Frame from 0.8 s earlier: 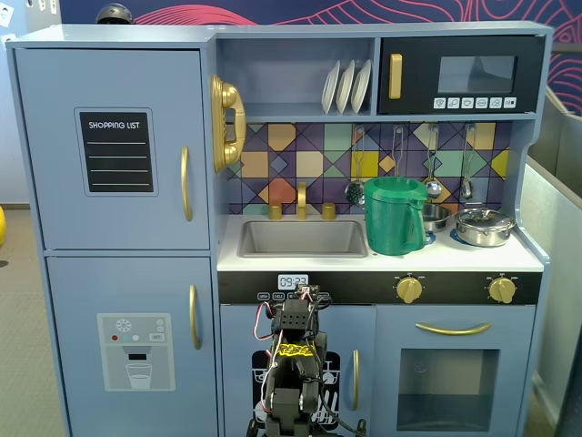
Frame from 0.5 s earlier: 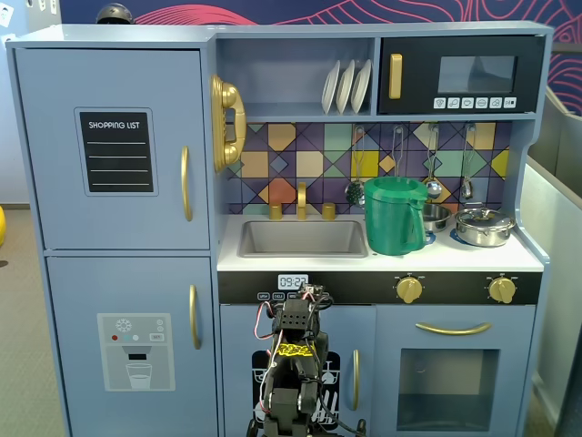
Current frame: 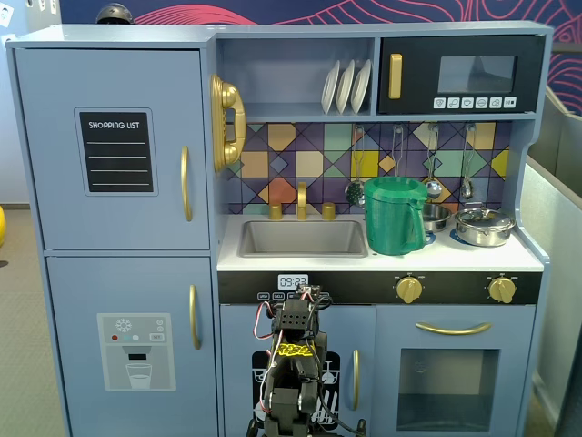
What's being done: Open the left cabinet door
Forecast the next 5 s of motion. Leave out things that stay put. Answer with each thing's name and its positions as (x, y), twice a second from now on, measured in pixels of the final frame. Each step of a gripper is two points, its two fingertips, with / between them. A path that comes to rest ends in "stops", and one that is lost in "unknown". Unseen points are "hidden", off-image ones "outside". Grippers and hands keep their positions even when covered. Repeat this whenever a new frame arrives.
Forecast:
blue cabinet door with shopping list: (116, 149) (116, 149) (116, 149) (116, 149) (116, 149) (115, 151) (111, 156) (107, 157) (107, 157) (107, 158) (95, 163)
black robot gripper: (296, 307)/(303, 307) (268, 276)/(276, 274) (239, 246)/(248, 242) (208, 222)/(224, 215) (182, 208)/(206, 198) (162, 205)/(184, 192) (138, 216)/(156, 199) (151, 219)/(169, 203) (192, 216)/(212, 206) (198, 224)/(215, 213) (164, 241)/(177, 219)

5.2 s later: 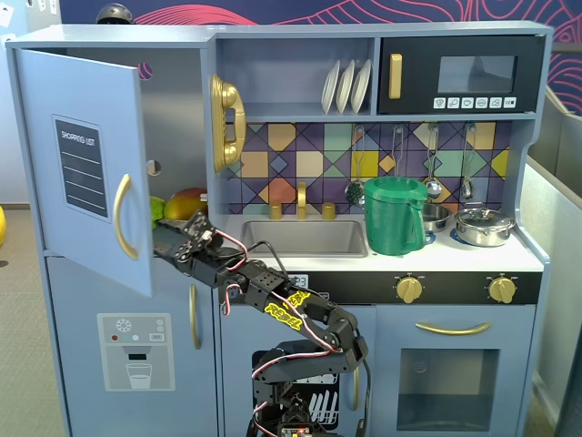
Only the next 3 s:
blue cabinet door with shopping list: (88, 167) (75, 171) stops
black robot gripper: (146, 249)/(158, 221) (134, 250)/(146, 231) (207, 256)/(214, 244) (268, 273)/(276, 271) (288, 309)/(295, 309) (294, 313)/(301, 313) (296, 308)/(303, 308)

